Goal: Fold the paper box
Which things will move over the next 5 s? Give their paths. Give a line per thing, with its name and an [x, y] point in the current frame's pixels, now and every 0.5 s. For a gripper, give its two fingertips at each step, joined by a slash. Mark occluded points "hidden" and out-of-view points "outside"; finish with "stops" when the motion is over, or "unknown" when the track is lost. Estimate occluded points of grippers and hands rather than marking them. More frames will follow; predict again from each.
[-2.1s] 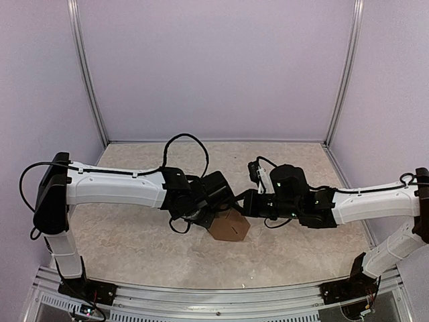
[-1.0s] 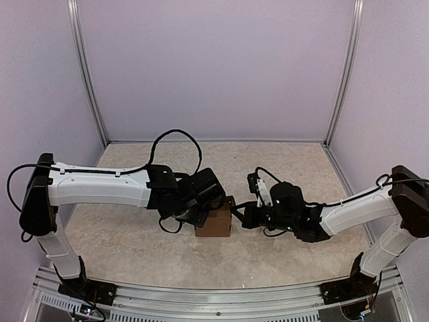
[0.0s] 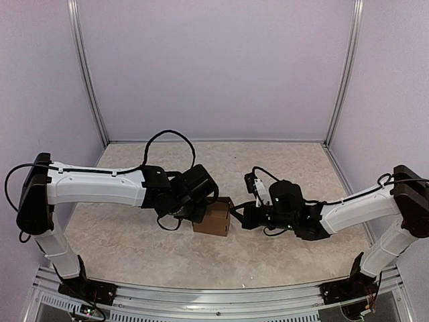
robot's left gripper: [191, 208]/[198, 210] [189, 205]/[198, 208] [193, 204]/[195, 205] [193, 204]/[194, 204] [191, 204]/[192, 204] [191, 204]/[191, 205] [193, 204]/[194, 204] stops
robot's right gripper: [230, 211]/[230, 211] [230, 211]/[230, 211] [230, 212]/[230, 212] [228, 211]/[228, 211] [222, 206]/[222, 206] [221, 205]/[221, 205] [225, 215]/[225, 215] [227, 220]/[234, 219] [235, 204]/[238, 203] [234, 209]/[234, 209] [228, 214]/[228, 214]

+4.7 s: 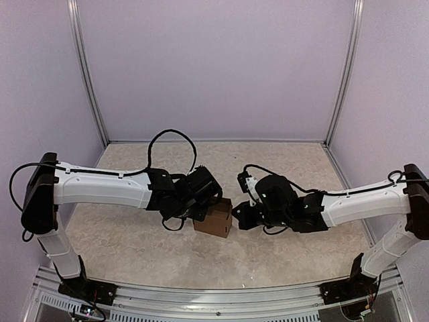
robot's left gripper: [195, 205]/[196, 205] [194, 205]/[195, 205] [195, 206]/[196, 206] [196, 206]/[196, 206] [196, 206]/[196, 206] [195, 206]/[196, 206] [195, 206]/[196, 206] [196, 207]/[197, 207] [194, 206]/[199, 208] [189, 207]/[203, 211] [187, 206]/[195, 208]
robot's right gripper: [232, 212]/[232, 212] [228, 214]/[228, 214] [234, 216]/[234, 216] [234, 212]/[235, 211] [232, 215]/[232, 215] [228, 214]/[228, 214] [230, 212]/[231, 212] [225, 179]/[226, 179] [217, 194]/[217, 194] [217, 204]/[217, 204] [216, 206]/[216, 206]

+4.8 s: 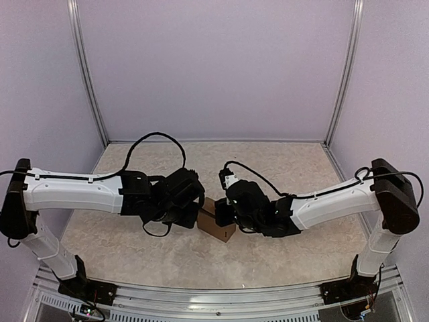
robot's left gripper: [184, 211]/[197, 215] [199, 197]/[199, 197] [207, 210]/[208, 210] [211, 210]/[211, 210] [211, 210]/[211, 210] [211, 210]/[212, 210] [208, 196]/[208, 196] [205, 209]/[205, 209] [202, 210]/[202, 210] [198, 179]/[198, 179] [209, 191]/[209, 191]
robot's right gripper: [215, 205]/[216, 205] [216, 208]/[216, 208] [217, 210]/[217, 210] [223, 213]/[223, 213] [230, 222]/[231, 222] [230, 223]/[230, 223] [230, 223]/[231, 223] [231, 223]/[231, 223] [234, 219]/[234, 219] [229, 230]/[229, 230] [230, 236]/[230, 235]

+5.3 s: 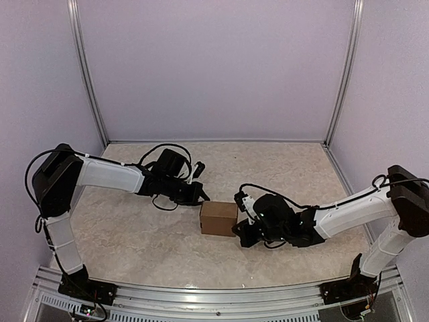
brown cardboard box: [219, 219] [221, 216] [219, 217] [211, 216] [202, 214] [200, 214] [200, 214] [205, 214] [210, 214] [215, 215] [224, 219]
robot's left gripper: [208, 201]/[208, 201] [201, 213]/[201, 213] [200, 219]/[201, 219] [204, 204]/[204, 204] [212, 205]/[212, 205] [190, 185]/[190, 185] [177, 191]/[178, 191] [193, 207]/[194, 207] [200, 205]/[201, 205] [211, 203]/[212, 203] [219, 204]/[219, 204]
robot's right gripper: [233, 229]/[233, 229] [234, 221]/[234, 221] [230, 226]/[230, 226] [222, 227]/[222, 227] [216, 222]/[217, 222] [218, 222]/[218, 222] [217, 222]/[217, 222] [211, 221]/[211, 221] [213, 220]/[213, 220] [226, 221]/[226, 221] [245, 223]/[245, 223]

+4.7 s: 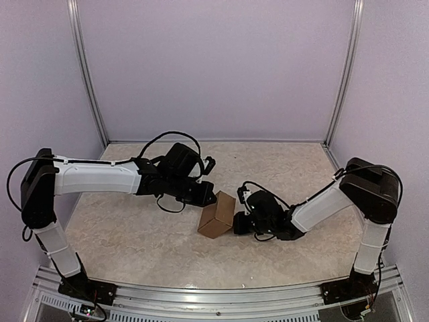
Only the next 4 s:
brown cardboard box: [217, 215] [231, 221] [231, 221] [231, 221] [231, 221] [242, 216] hidden [253, 207] [253, 207]
robot's left gripper: [215, 201]/[216, 201] [219, 205]/[219, 205] [199, 186]/[203, 187] [151, 161]/[169, 165] [122, 159]/[151, 163] [119, 161]/[148, 163] [118, 168]/[145, 167] [113, 159]/[141, 156] [97, 145]/[127, 143]
robot's right gripper: [232, 220]/[232, 220] [252, 220]/[253, 220] [249, 206]/[249, 206] [211, 222]/[211, 222] [201, 235]/[201, 235] [217, 223]/[217, 223] [212, 213]/[227, 205] [236, 181]/[263, 171] [284, 165]/[315, 156]

